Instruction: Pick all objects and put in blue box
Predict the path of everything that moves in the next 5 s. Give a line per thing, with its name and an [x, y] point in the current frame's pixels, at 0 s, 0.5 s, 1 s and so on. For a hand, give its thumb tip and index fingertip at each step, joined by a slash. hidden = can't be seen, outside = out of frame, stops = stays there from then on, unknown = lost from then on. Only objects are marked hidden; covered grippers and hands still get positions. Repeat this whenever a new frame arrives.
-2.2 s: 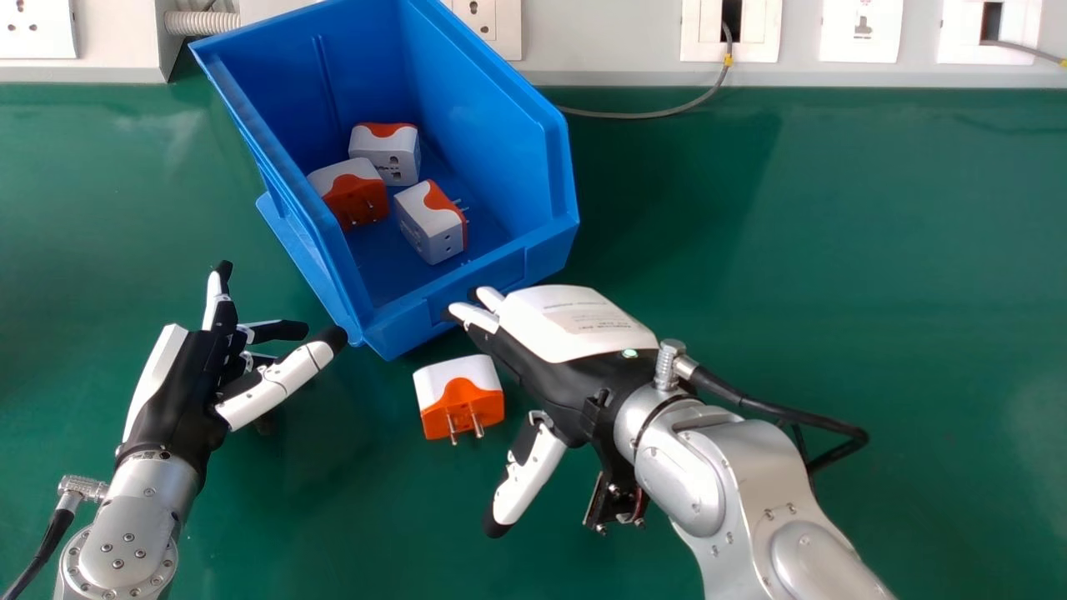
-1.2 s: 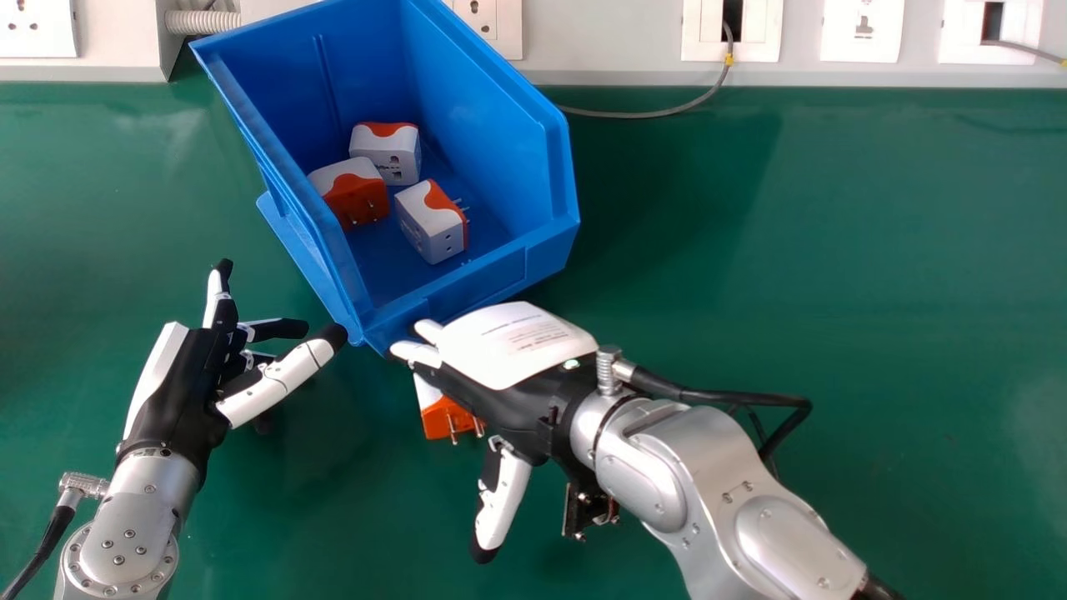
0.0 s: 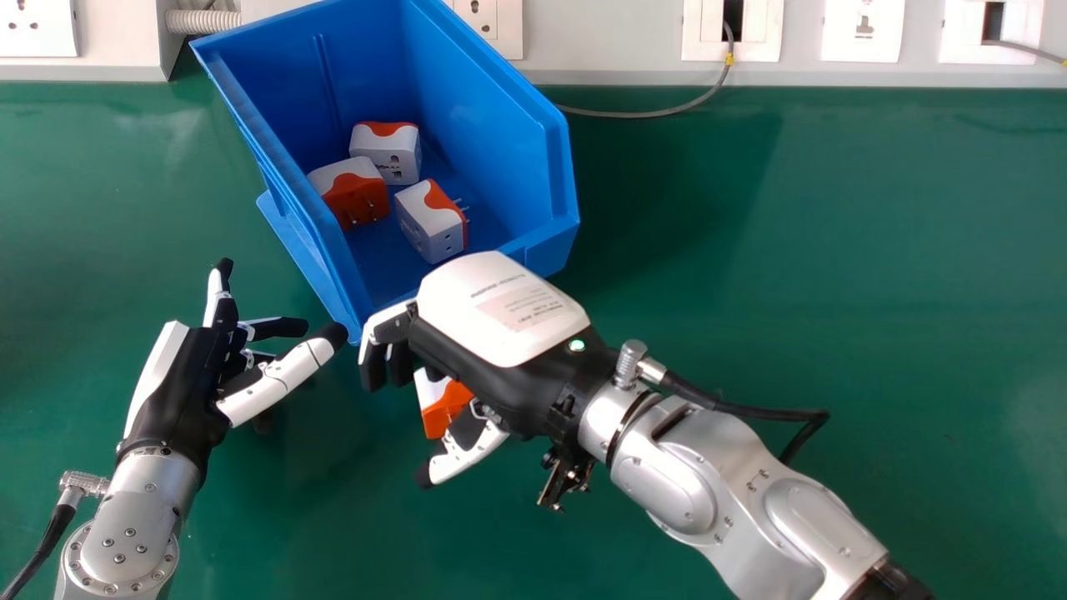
white and orange plug adapter: [458, 397] [458, 397] [458, 397] [458, 397] [458, 397] [458, 397] [458, 397] [457, 399] [453, 405] [449, 412] [445, 418]
right robot hand: [423, 480]/[372, 387] [419, 451]/[382, 364] [452, 424]/[419, 343] [490, 472]/[429, 346] [511, 541]/[413, 350] [510, 537]/[411, 337] [516, 543]/[411, 354] [500, 554]/[397, 372] [490, 554]/[385, 374] [484, 551]/[375, 372] [478, 548]/[365, 370]

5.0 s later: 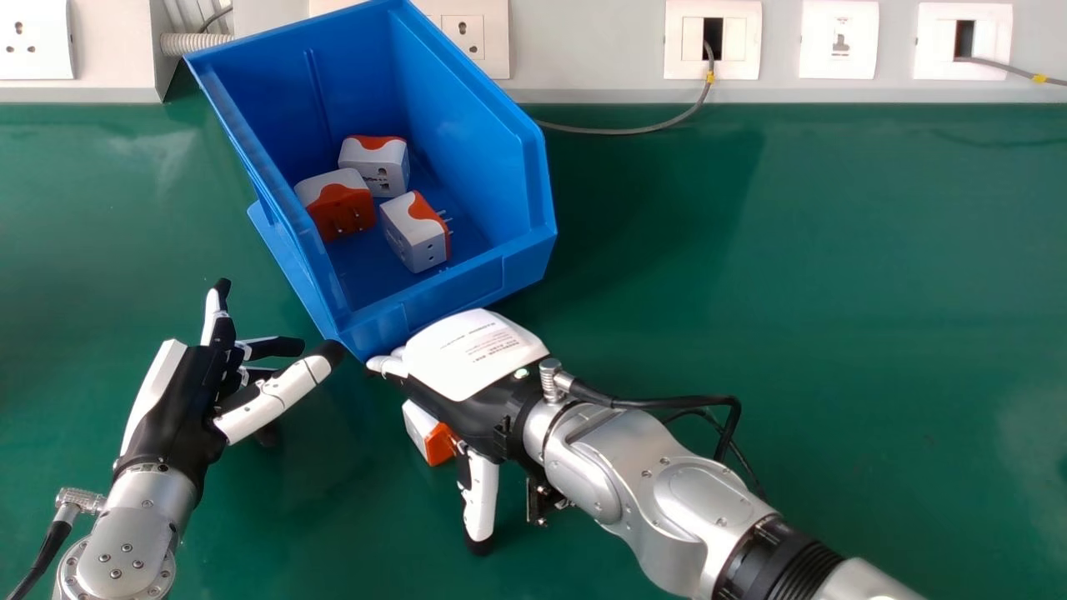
white and orange plug adapter: [445, 418] [445, 420] [453, 431] [462, 443] [456, 442] [447, 438] [442, 417] [452, 329] [461, 241] [458, 186] [436, 180]
white and orange plug adapter: [415, 232] [415, 232] [418, 230] [421, 229] [423, 226] [424, 223] [425, 220] stops
left robot hand: [338, 348]/[223, 282] [338, 348]/[223, 282] [340, 346]/[226, 278] [341, 344]/[228, 274] [343, 341]/[228, 270] [344, 338]/[228, 266] [345, 335]/[229, 263] [344, 334]/[229, 263] [344, 334]/[230, 262] [344, 330]/[230, 259] [346, 323]/[230, 251]
right robot hand: [478, 548]/[365, 370] [478, 550]/[388, 397] [466, 533]/[399, 413] [454, 517]/[410, 430] [443, 510]/[402, 428] [431, 506]/[390, 421] [423, 485]/[382, 396] [428, 396]/[391, 301] [434, 307]/[400, 207] [433, 246]/[399, 148] [422, 227]/[385, 144]

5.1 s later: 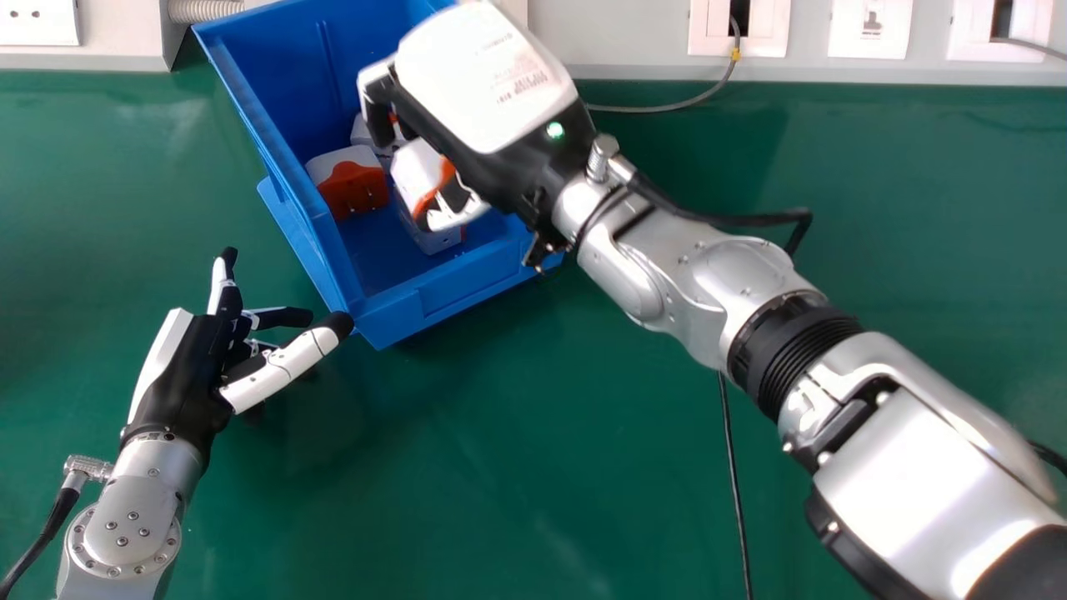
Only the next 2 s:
white and orange plug adapter: [432, 178] [448, 223] stops
white and orange plug adapter: [429, 213] [417, 173] stops
right robot hand: [420, 223]/[382, 143] [440, 237]/[394, 162] [453, 245]/[367, 103] [433, 261]/[378, 51] [420, 270]/[385, 20]

